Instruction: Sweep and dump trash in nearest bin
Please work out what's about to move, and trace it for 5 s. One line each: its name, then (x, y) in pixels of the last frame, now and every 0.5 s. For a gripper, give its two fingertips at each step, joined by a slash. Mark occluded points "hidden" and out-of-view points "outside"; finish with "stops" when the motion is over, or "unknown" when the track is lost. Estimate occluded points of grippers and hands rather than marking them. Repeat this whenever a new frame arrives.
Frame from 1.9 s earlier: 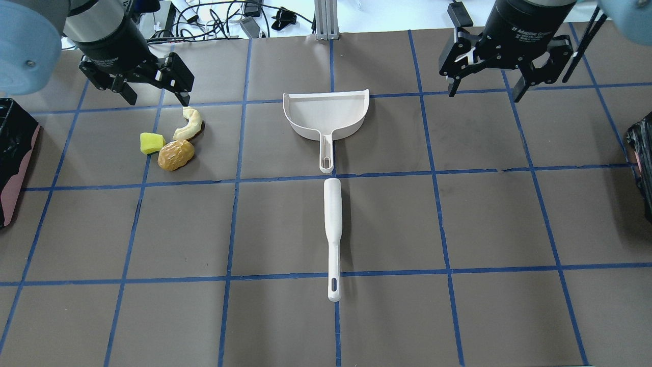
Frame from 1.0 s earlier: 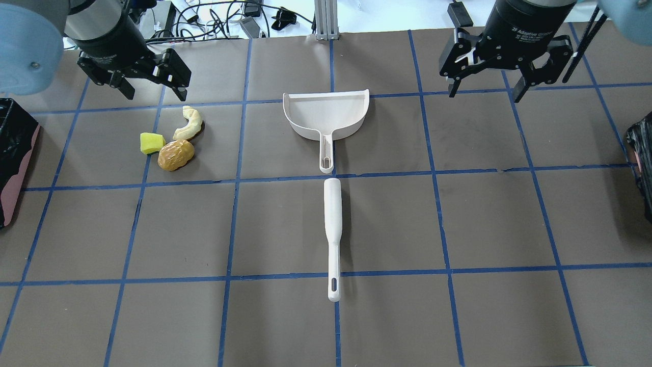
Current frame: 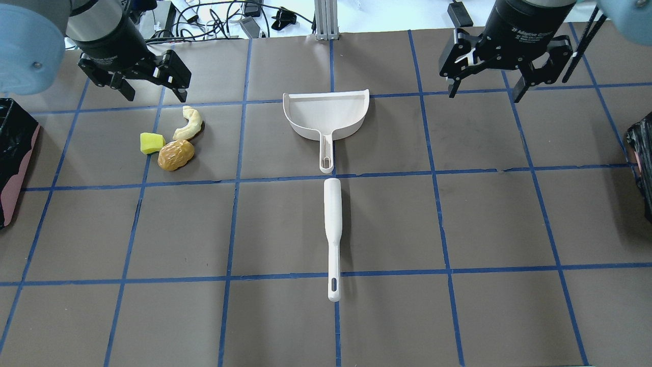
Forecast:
robot's left gripper: (138, 98)/(185, 99) (142, 107)/(189, 104) (159, 102)/(203, 97) (189, 93)/(230, 92) (221, 84)/(260, 85) (253, 83)/(291, 83) (286, 102)/(324, 102) (302, 132)/(338, 132) (306, 145)/(340, 145) (315, 151)/(344, 152) (324, 158)/(339, 159)
robot's right gripper: (453, 94)/(512, 99) (453, 99)/(511, 104) (450, 100)/(508, 105) (391, 131)/(445, 135) (353, 191)/(402, 194) (334, 228)/(378, 233) (321, 252)/(361, 255) (320, 260)/(357, 262) (319, 272)/(352, 272) (324, 273)/(347, 273) (330, 274)/(342, 274)

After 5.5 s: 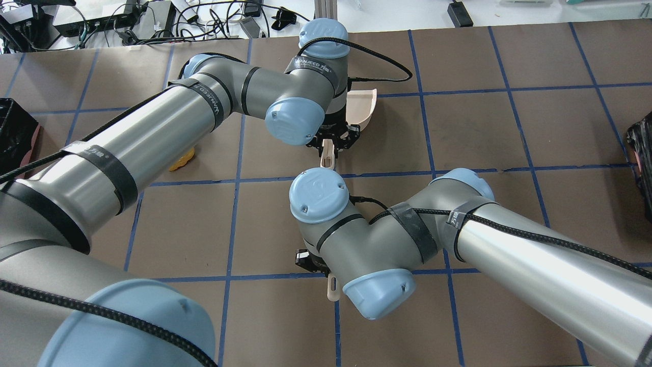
white dustpan: (332, 117) (316, 108) (299, 98) (268, 97) (214, 100) (159, 107) (114, 125) (82, 136) (76, 141) (84, 142) (93, 141)
white hand brush: (333, 236) (334, 235) (334, 235) (335, 236) (336, 230) (339, 216) (336, 186) (319, 160) (297, 152) (252, 157) (212, 163)
robot's left gripper: (324, 156)/(337, 156) (304, 142)/(318, 143) (264, 126)/(277, 131) (221, 121)/(231, 129) (163, 112)/(171, 122) (94, 117)/(98, 128) (45, 129)/(45, 140) (12, 128)/(9, 140) (9, 121)/(4, 133) (26, 128)/(21, 139) (35, 129)/(32, 140)
robot's right gripper: (330, 273)/(342, 273) (330, 272)/(342, 272) (330, 270)/(342, 271) (332, 272)/(344, 272) (332, 271)/(344, 272) (331, 255)/(343, 256) (322, 224)/(334, 227) (289, 188)/(300, 193) (266, 176)/(275, 182) (222, 178)/(229, 185) (183, 185)/(190, 192)

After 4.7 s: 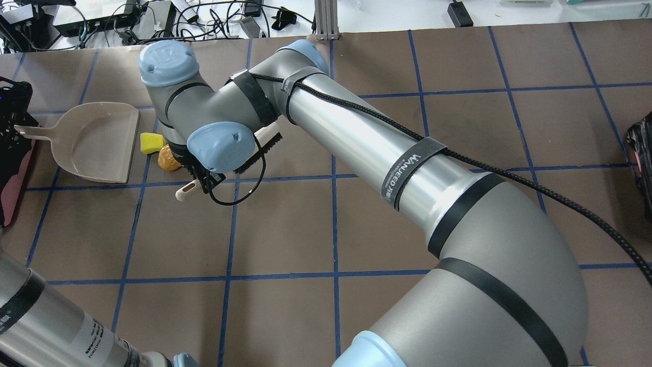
white dustpan: (89, 142) (96, 141) (102, 143) (102, 143) (102, 143) (102, 143) (102, 143) (100, 140) (99, 138) (104, 135) (105, 134)
white hand brush: (230, 161) (204, 164) (185, 166) (170, 164) (151, 159) (136, 158) (133, 152) (179, 135) (189, 125) (168, 127) (143, 132)
yellow sponge piece: (152, 143) (152, 143) hidden hidden hidden (112, 135) (104, 135) (103, 131) (103, 129) (107, 126) (108, 125)
brown bread roll: (176, 155) (176, 155) hidden hidden hidden (120, 152) (114, 152) (112, 151) (113, 147) (117, 144) (118, 143)
robot's left gripper: (30, 129)/(26, 139) (38, 131)/(35, 142) (47, 133)/(43, 143) (47, 133)/(44, 143) (47, 133)/(44, 144) (48, 134)/(44, 144) (48, 134)/(44, 144) (45, 130)/(42, 141) (47, 126)/(44, 137) stops
robot's right gripper: (203, 182)/(211, 189) (172, 187)/(179, 194) (156, 188)/(164, 195) (145, 190)/(154, 196) (129, 198)/(140, 201) (125, 204)/(137, 204) (128, 188)/(140, 191) (154, 159)/(163, 165) (160, 149)/(168, 155) (143, 162)/(153, 166) (126, 175)/(138, 177)

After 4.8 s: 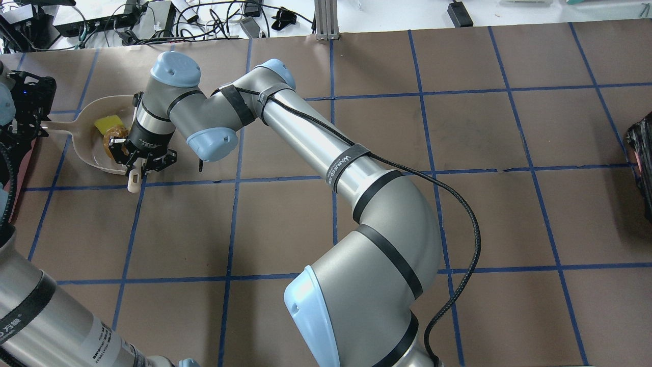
white dustpan: (105, 134) (106, 134) (110, 133) (113, 133) (113, 132) (113, 130) (115, 127) (90, 124) (47, 110) (14, 100) hidden
white hand brush: (142, 133) (146, 130) (160, 120) (170, 119) (151, 136) (142, 140) (172, 120) (250, 131) (298, 160) (339, 181) (377, 193)
yellow sponge piece: (108, 125) (109, 125) (113, 125) (116, 124) (110, 128) (106, 129) (108, 126) (81, 123) (36, 109) (2, 98) hidden
brown bread roll: (118, 143) (119, 143) (123, 142) (126, 142) (118, 148) (114, 151) (116, 150) (90, 148) (46, 136) (12, 127) hidden
pale curved pastry piece: hidden hidden hidden (155, 120) (138, 123) (128, 124) (130, 122) (107, 118) (62, 104) (28, 94) hidden
robot's left gripper: (51, 124)/(48, 134) (52, 124)/(49, 135) (60, 126)/(57, 136) (61, 125)/(59, 136) (61, 125)/(59, 135) (61, 122)/(59, 133) (64, 121)/(62, 132) (28, 118)/(26, 130) outside outside outside
robot's right gripper: (130, 173)/(141, 175) (124, 173)/(135, 175) (139, 160)/(150, 165) (154, 159)/(164, 164) (137, 176)/(148, 178) (134, 177)/(145, 179) (175, 152)/(186, 155) (245, 178)/(256, 181) (294, 209)/(306, 211) (335, 223)/(347, 224) (372, 236)/(384, 237)

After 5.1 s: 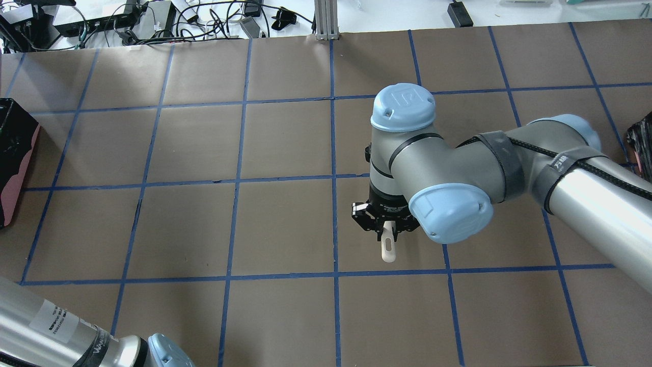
white dustpan: hidden hidden hidden hidden hidden hidden hidden hidden hidden (23, 30) (68, 14)
white hand brush: (385, 196) (399, 198) (432, 212) (396, 225) (340, 221) (332, 231) (333, 237) stops
robot's left gripper: outside outside outside outside outside outside outside outside outside outside (5, 41)/(16, 52)
robot's right gripper: (381, 237)/(393, 238) (418, 237)/(430, 237) (437, 249)/(449, 249) (398, 261)/(411, 261) (337, 259)/(349, 258) (332, 270)/(344, 269) (333, 274)/(346, 273) (318, 265)/(358, 263) (321, 206)/(366, 204) (351, 153)/(405, 151) (433, 117)/(493, 116)

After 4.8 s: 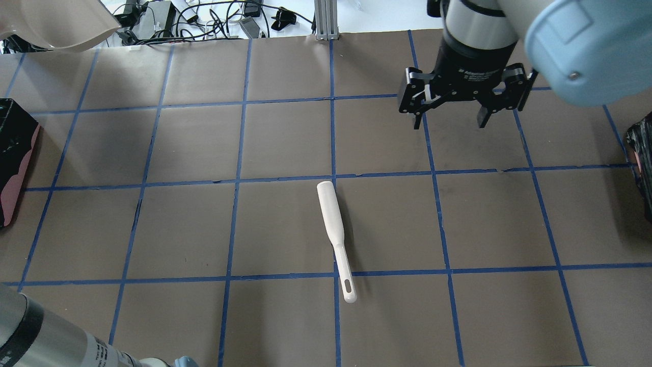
white dustpan: (53, 16) (100, 10) (152, 7) (212, 17) (258, 37) (289, 62) (311, 85) (320, 90) (322, 98) (323, 104) (325, 107)
robot's left gripper: outside (50, 42)/(62, 50) (108, 44)/(121, 51) (174, 56)/(187, 61) (224, 76)/(237, 79) (264, 105)/(277, 109) (284, 121)/(298, 122) (300, 122)/(313, 124) (309, 131)/(322, 132) (311, 136)/(324, 137) (315, 139)/(328, 140)
robot's right gripper: (416, 125)/(475, 124) (444, 101)/(506, 99) (465, 93)/(527, 94) (467, 99)/(529, 99) stops

